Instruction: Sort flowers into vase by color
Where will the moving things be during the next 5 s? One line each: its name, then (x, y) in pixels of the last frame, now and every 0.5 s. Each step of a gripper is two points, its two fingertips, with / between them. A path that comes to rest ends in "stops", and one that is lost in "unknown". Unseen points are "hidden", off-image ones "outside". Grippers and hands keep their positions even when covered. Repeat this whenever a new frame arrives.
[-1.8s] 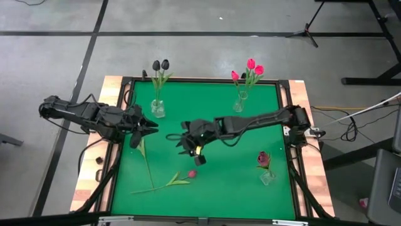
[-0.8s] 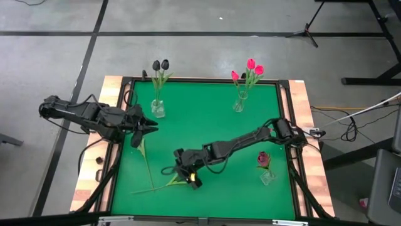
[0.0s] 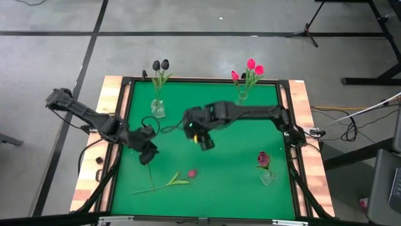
purple tulip: (170, 183) (170, 183) (170, 183) (170, 183) (170, 183) (171, 183) (172, 182) (173, 176) (175, 159) (180, 147) (190, 141)
robot's left gripper: (157, 149)/(158, 152) (157, 161)/(159, 165) (161, 177)/(162, 182) (163, 179)/(164, 184) (165, 183)/(165, 188) (166, 183)/(166, 188) (166, 185)/(166, 185) (169, 180)/(169, 180) (176, 159)/(176, 159) (182, 152)/(182, 152) (198, 139)/(198, 139)
robot's right gripper: (195, 138)/(193, 129) (207, 127)/(205, 118) (206, 127)/(204, 118) (206, 127)/(205, 118) (207, 127)/(206, 118) (207, 129)/(206, 120) (207, 129)/(206, 120) (211, 129)/(209, 119) (237, 139)/(231, 126) (240, 149)/(235, 137) (250, 141)/(246, 128)

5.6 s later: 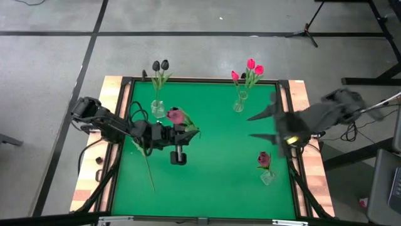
purple tulip: (190, 127) (195, 132) (202, 126) (204, 127) (204, 128) (204, 129) (236, 112) (273, 109) (281, 124) (283, 134) (283, 142)
robot's left gripper: (197, 131)/(197, 131) (201, 136)/(201, 136) (207, 130)/(207, 130) (208, 132)/(208, 132) (209, 133)/(209, 133) (211, 130)/(211, 130) (206, 128)/(208, 134) (203, 136)/(205, 143) stops
robot's right gripper: (250, 133)/(248, 119) (217, 138)/(215, 126) (216, 138)/(214, 126) (209, 138)/(207, 127) (208, 138)/(206, 131) (208, 134)/(208, 134) (235, 121)/(235, 121) (272, 123)/(272, 123) (276, 143)/(276, 143) (280, 154)/(280, 154) (282, 160)/(282, 160)

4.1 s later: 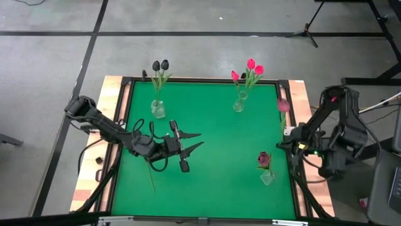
purple tulip: (282, 128) (283, 136) (283, 144) (284, 149) (284, 151) (282, 153) (279, 154) (279, 154) (280, 153) stops
robot's left gripper: (201, 135)/(203, 142) (201, 135)/(203, 142) (201, 135)/(204, 142) (201, 135)/(204, 142) (201, 135)/(204, 142) (201, 135)/(204, 142) (202, 135)/(204, 142) (200, 131)/(202, 138) (179, 135)/(183, 141) (174, 155)/(177, 162) (170, 144)/(171, 148)
robot's right gripper: (276, 145)/(276, 145) (281, 156)/(281, 156) (282, 162)/(282, 162) (280, 165)/(280, 165) (279, 166)/(279, 166) (278, 167)/(278, 166) (277, 169)/(277, 169) (275, 174)/(279, 168) stops

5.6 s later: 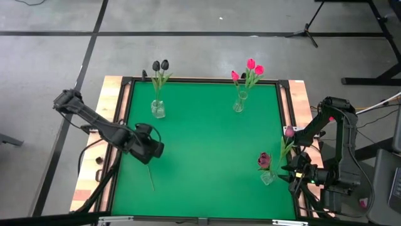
black tulip: (144, 156) (144, 156) (144, 156) (144, 156) (145, 156) (149, 155) (158, 146) (157, 120) (145, 90) (134, 83) (150, 100)
robot's left gripper: (151, 143)/(156, 145) (145, 154)/(150, 156) (141, 163)/(146, 163) (144, 163)/(149, 163) (146, 164)/(147, 164) (149, 162)/(149, 162) (162, 159)/(162, 159) (168, 122)/(168, 122) (150, 95)/(150, 95) (141, 90)/(141, 90) (156, 114)/(156, 114)

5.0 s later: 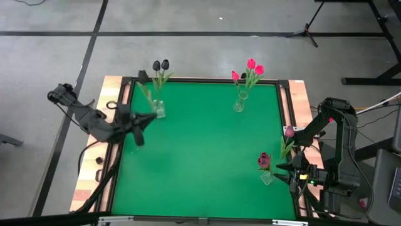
black tulip: (150, 100) (147, 84) (145, 83) (146, 83) (147, 86) (147, 90) (146, 92) (146, 94) stops
robot's left gripper: (156, 114)/(156, 114) (155, 97)/(155, 97) (152, 90)/(152, 90) (150, 87)/(150, 87) (153, 91)/(153, 91) (151, 91)/(154, 92) (151, 97)/(154, 98) (151, 102)/(155, 104) (154, 109)/(157, 112) (154, 118)/(157, 121) (162, 132)/(161, 134)

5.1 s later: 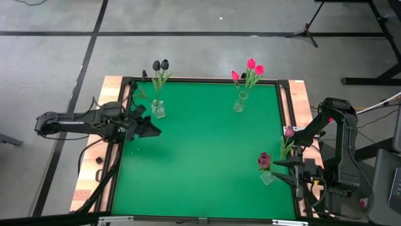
robot's left gripper: (161, 133)/(159, 135) (130, 141)/(122, 145) (107, 143)/(99, 147) (109, 139)/(101, 144) (110, 140)/(102, 145) (99, 142)/(91, 146) (74, 149)/(66, 152) (99, 146)/(91, 150) (121, 147)/(114, 151) (125, 147)/(119, 151) (129, 147)/(122, 151)
robot's right gripper: (273, 173)/(273, 163) (278, 165)/(278, 154) (289, 135)/(288, 124) (320, 157)/(310, 146) (294, 189)/(289, 178) (265, 200)/(254, 189) (292, 153)/(283, 143) (297, 141)/(291, 130) (284, 119)/(282, 110) (280, 110)/(281, 104) (275, 115)/(277, 111)

